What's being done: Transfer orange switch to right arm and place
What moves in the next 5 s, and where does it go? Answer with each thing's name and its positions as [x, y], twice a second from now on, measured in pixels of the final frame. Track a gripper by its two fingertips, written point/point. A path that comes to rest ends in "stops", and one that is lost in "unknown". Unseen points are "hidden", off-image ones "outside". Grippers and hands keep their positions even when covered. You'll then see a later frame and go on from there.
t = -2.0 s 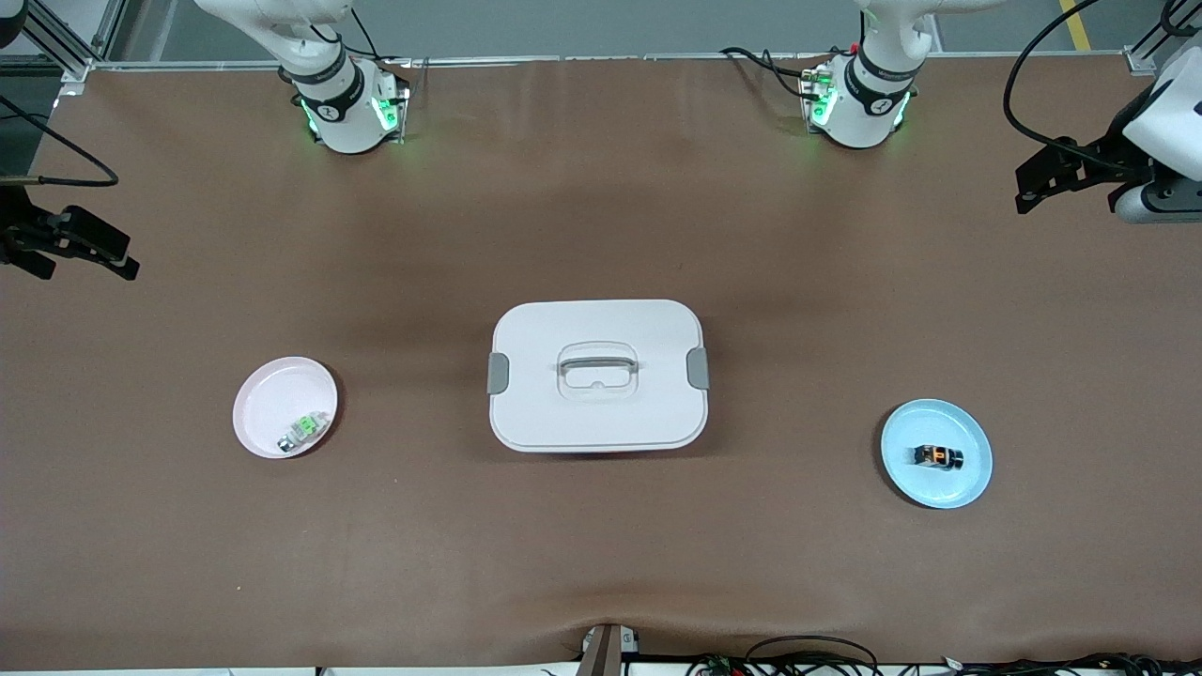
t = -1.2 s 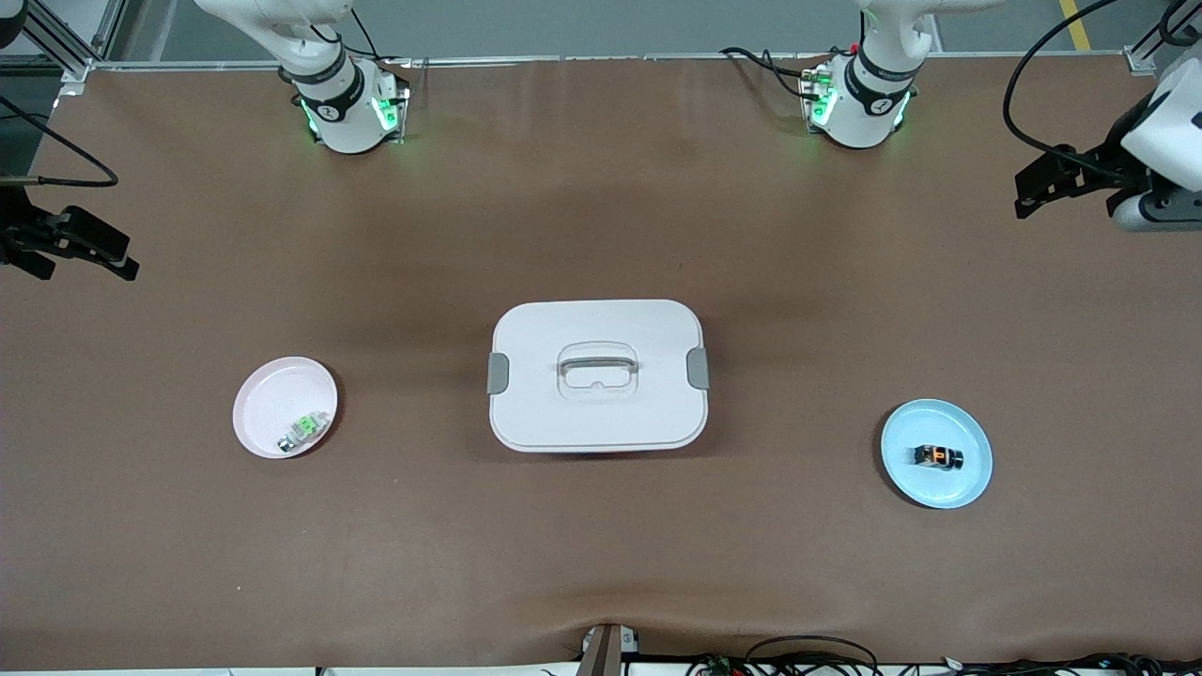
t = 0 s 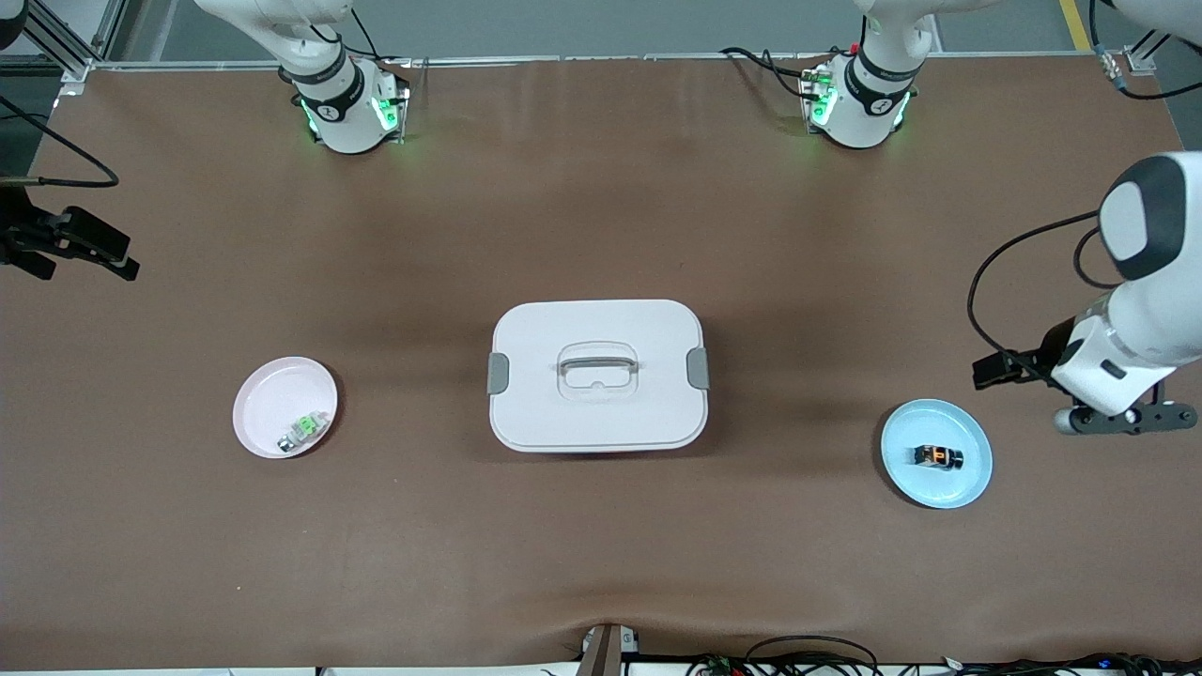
robot's left gripper: [981, 382]/[1047, 379] [961, 428]/[1024, 427] [930, 447]/[988, 447] [925, 453]/[980, 458] [916, 456]/[969, 461] [914, 456]/[965, 465] [918, 455]/[969, 465] [924, 454]/[973, 463] [923, 454]/[962, 461] [925, 457]/[965, 464] [915, 443]/[958, 450]

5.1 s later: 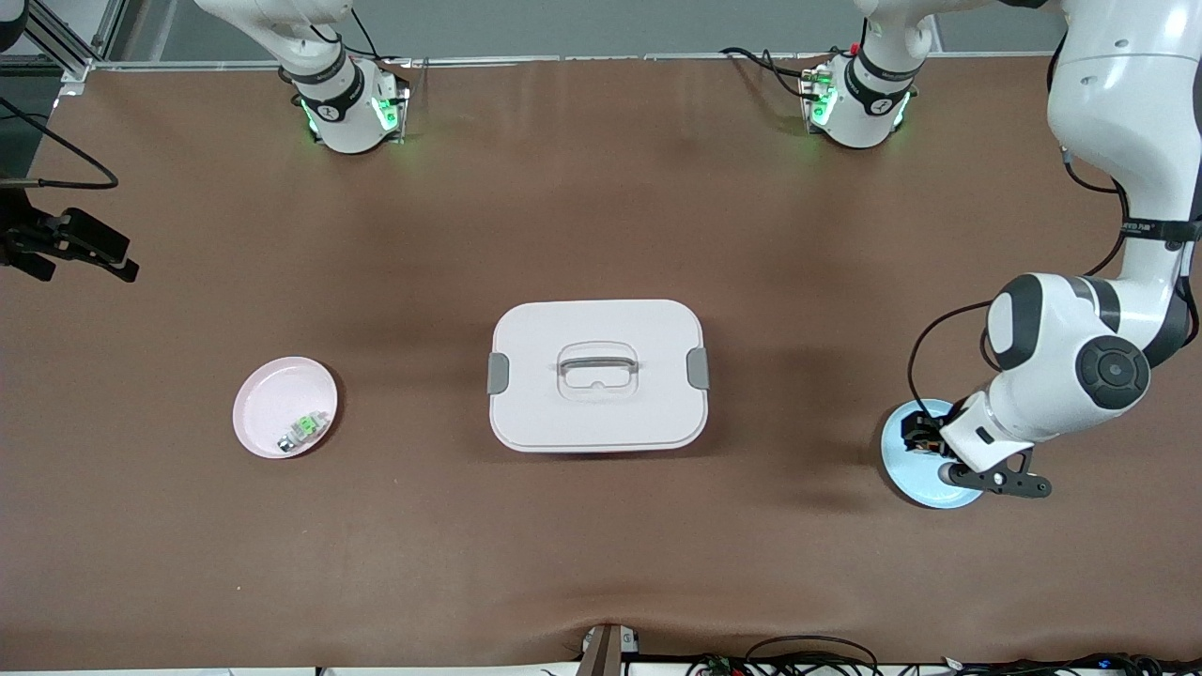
orange and black switch: [924, 439] [874, 421] [799, 404] [683, 373] [604, 333] [554, 315] [526, 303] [511, 295] [508, 297] [512, 302] [514, 305]
robot's left gripper: [908, 440]/[951, 446] [858, 423]/[900, 423] [784, 407]/[823, 397] [678, 378]/[715, 357] [595, 337]/[628, 311] [547, 313]/[576, 283] [517, 307]/[543, 274] [497, 296]/[519, 260] [499, 299]/[521, 263] [506, 309]/[527, 273] [504, 311]/[525, 274]
robot's right gripper: [54, 274]/[131, 274] [44, 275]/[121, 277] [67, 295]/[139, 298] [86, 310]/[153, 314] [144, 307]/[197, 307] [217, 302]/[248, 296] [286, 273]/[306, 271] [382, 258]/[407, 256] [428, 257]/[458, 251] [444, 258]/[473, 251] [465, 274]/[496, 270]

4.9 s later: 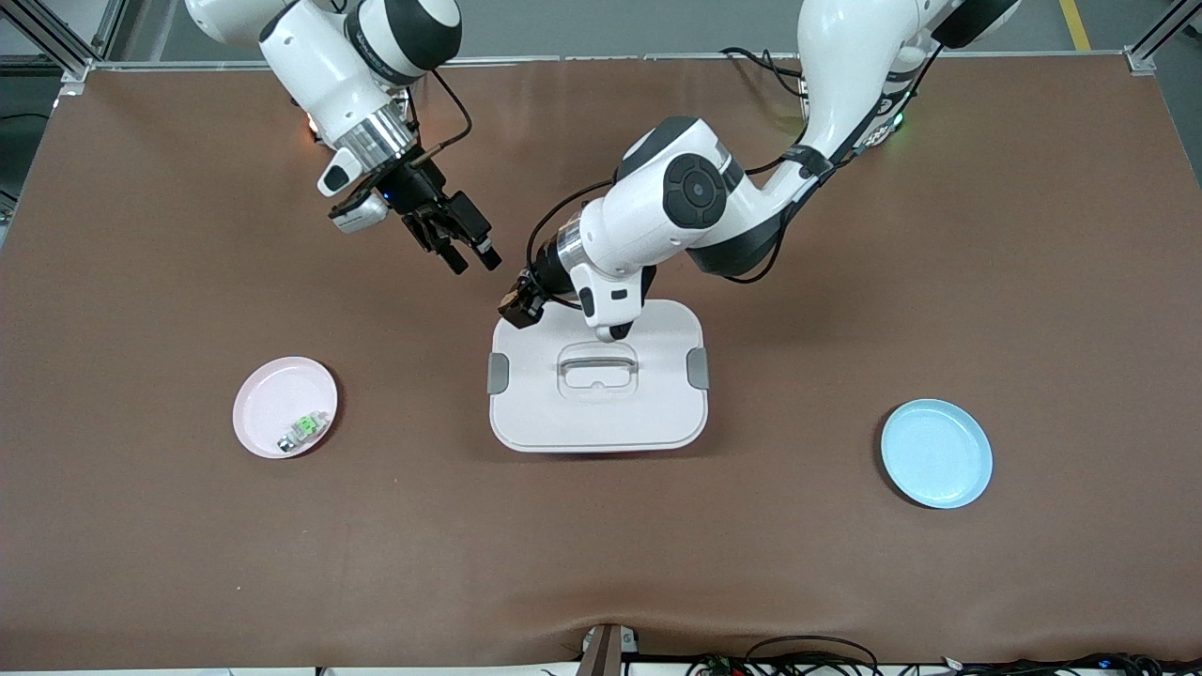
orange and black switch: [515, 306] [512, 302] [509, 298] [507, 295] [507, 295] [507, 295] [507, 295] [509, 293] [513, 296] [498, 305] [446, 319]
robot's left gripper: [505, 312]/[526, 275] [502, 308]/[523, 272] [495, 300]/[518, 265] [494, 299]/[517, 263] [495, 301]/[518, 265] [493, 302]/[520, 261] [499, 308]/[529, 261] [553, 329]/[584, 279] [647, 367]/[680, 317] [783, 399]/[824, 352] [884, 417]/[938, 381]
robot's right gripper: [464, 270]/[495, 266] [471, 285]/[503, 283] [483, 290]/[516, 288] [493, 292]/[525, 290] [512, 295]/[527, 293] [513, 294]/[528, 293] [514, 294]/[530, 293] [516, 296]/[532, 294] [520, 296]/[539, 292] [505, 306]/[525, 299] [472, 321]/[493, 313]

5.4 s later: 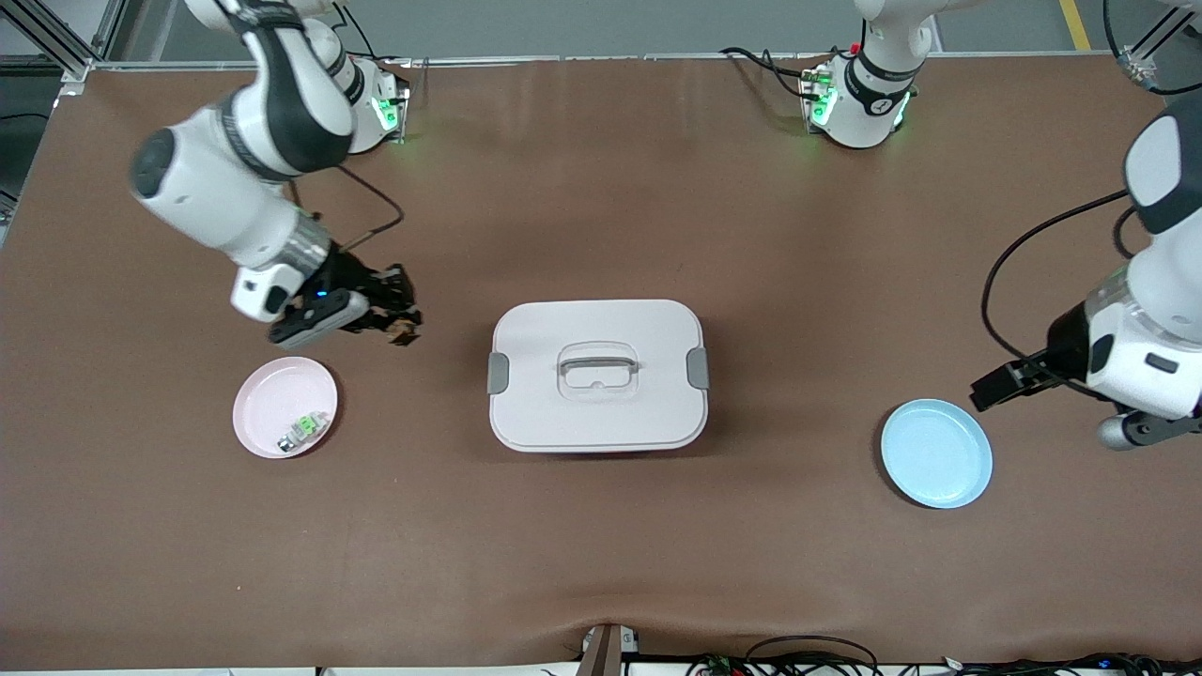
orange and black switch: [400, 332] [311, 308] [222, 290] [154, 294] [124, 283] [121, 287] [147, 307] [172, 326] [202, 344] [233, 362] [253, 378]
robot's left gripper: [979, 403]/[1045, 381] [1030, 367]/[1106, 354] [1035, 318]/[1119, 313] [1027, 257]/[1109, 255] [1015, 225]/[1097, 223] [1013, 226]/[1094, 224] [1013, 234]/[1094, 232] [1020, 242]/[1101, 239] [1026, 250]/[1105, 246] stops
robot's right gripper: [397, 330]/[419, 320] [291, 296]/[319, 287] [221, 282]/[253, 278] [141, 289]/[174, 288] [100, 278]/[133, 269] [96, 281]/[122, 257] [113, 301]/[133, 274] [156, 336]/[171, 309] [188, 361]/[201, 338] [228, 375]/[240, 354] [251, 391]/[261, 370]

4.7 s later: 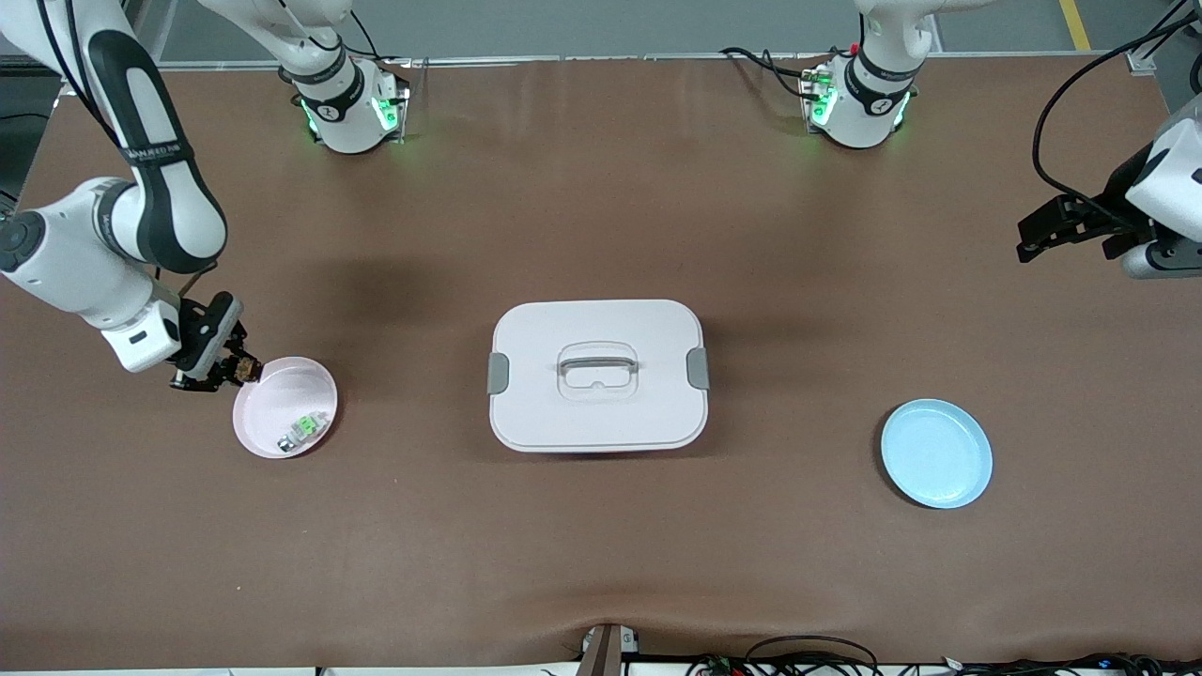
orange and black switch: [242, 370] [261, 384] [272, 393] [280, 398] stops
robot's left gripper: [1023, 256]/[1102, 253] [1025, 256]/[1104, 252] [1021, 252]/[1101, 249] [1022, 239]/[1104, 237] [1021, 229]/[1104, 230] stops
robot's right gripper: [238, 383]/[249, 362] [258, 396]/[267, 375] [269, 406]/[278, 386] [278, 411]/[286, 391] [277, 413]/[287, 389] [264, 422]/[285, 376] [214, 422]/[244, 373] [152, 402]/[199, 359] [95, 371]/[160, 354] [31, 364]/[103, 366] outside/[75, 341]

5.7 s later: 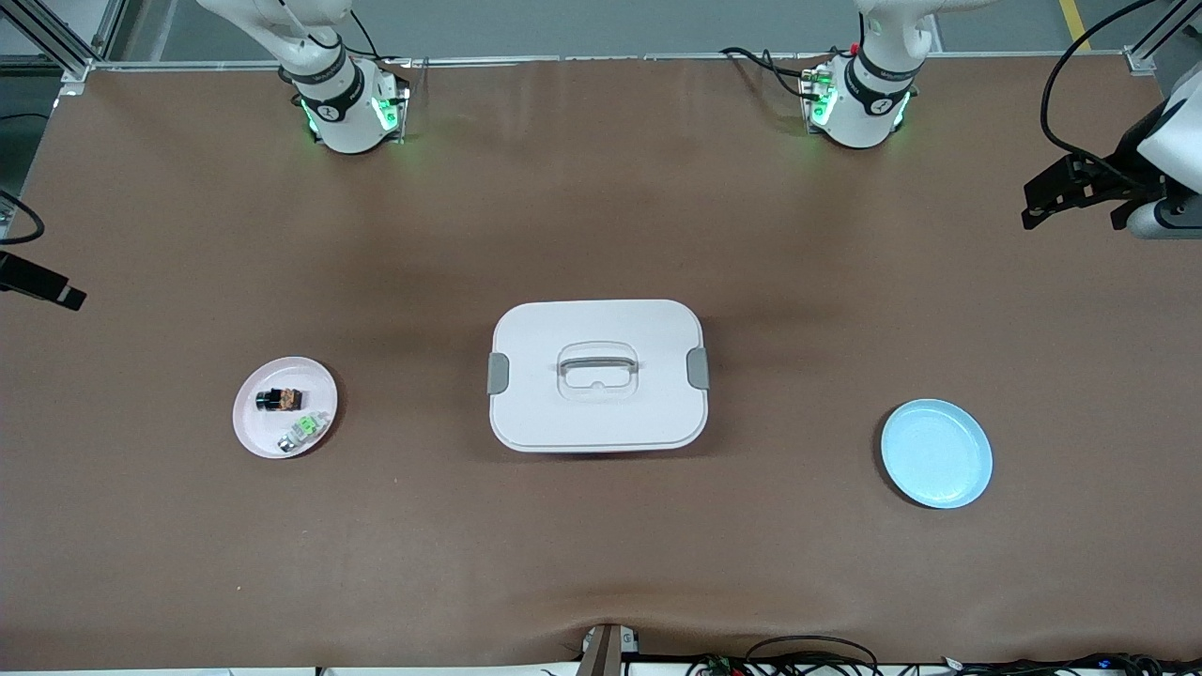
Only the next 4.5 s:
robot's right gripper: [10, 283]/[78, 302] [60, 286]/[138, 287] [41, 281]/[119, 281] [29, 269]/[105, 272] [47, 252]/[120, 256] [66, 241]/[139, 243] [70, 239]/[143, 240] [78, 240]/[152, 240] [66, 240]/[139, 240] [67, 240]/[140, 240]

